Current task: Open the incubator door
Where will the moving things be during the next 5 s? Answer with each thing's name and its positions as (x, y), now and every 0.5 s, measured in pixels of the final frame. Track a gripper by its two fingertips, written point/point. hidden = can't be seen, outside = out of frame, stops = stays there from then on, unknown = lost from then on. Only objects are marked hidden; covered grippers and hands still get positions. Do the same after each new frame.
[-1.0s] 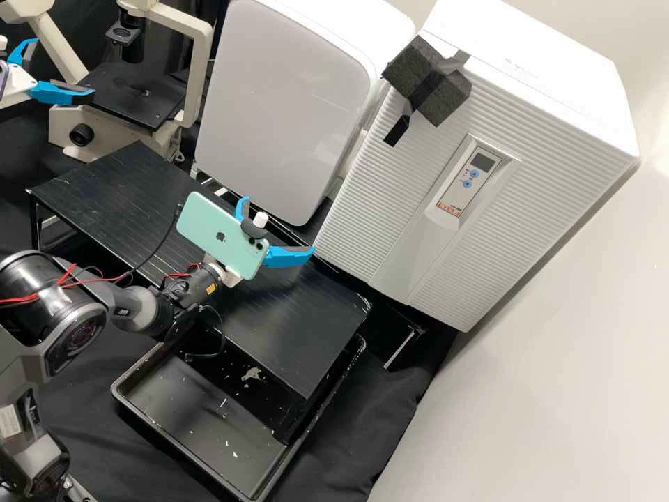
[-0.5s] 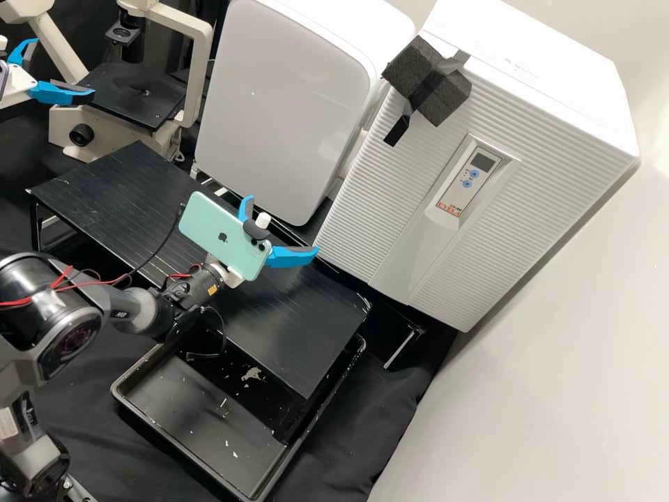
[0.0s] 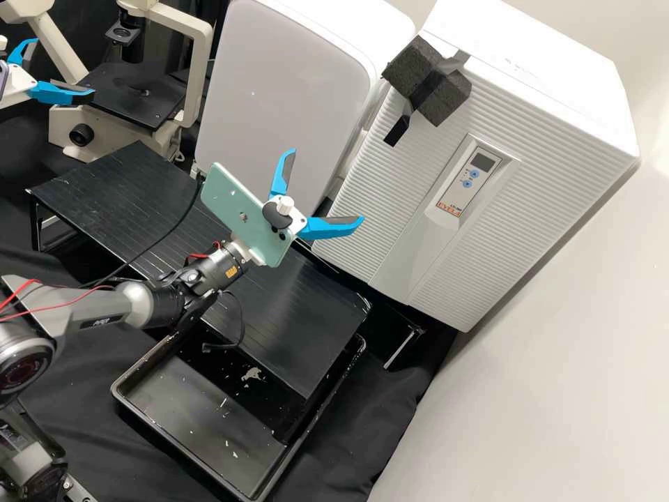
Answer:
right gripper: (295, 150)/(364, 218) (335, 126)/(397, 204) (346, 132)/(402, 208) (352, 139)/(407, 216) (358, 146)/(411, 224) (359, 145)/(413, 222) (362, 142)/(416, 217) (363, 141)/(418, 214) (363, 143)/(413, 205) (363, 141)/(406, 192) (363, 141)/(400, 183)

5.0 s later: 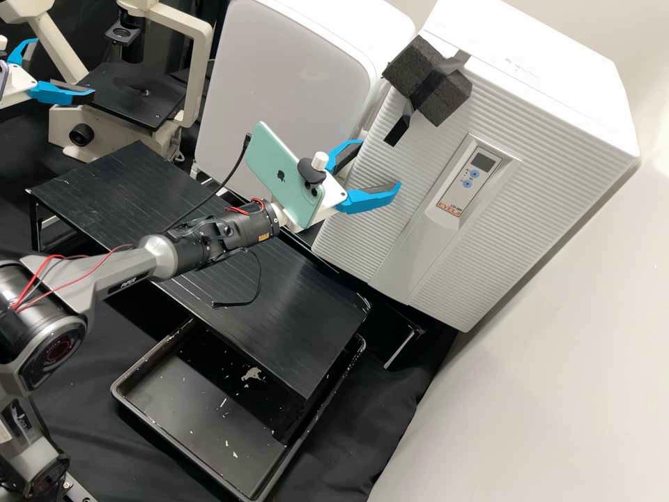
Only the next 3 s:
white ribbed incubator door: (454, 195) (454, 198) (456, 206) (458, 215) (462, 225) (466, 234) (469, 239)
right gripper: (363, 141)/(400, 183) (360, 148)/(396, 184) (357, 167)/(392, 207) (343, 174)/(383, 223) (313, 161)/(367, 230) (282, 149)/(351, 236) (309, 189)/(361, 268)

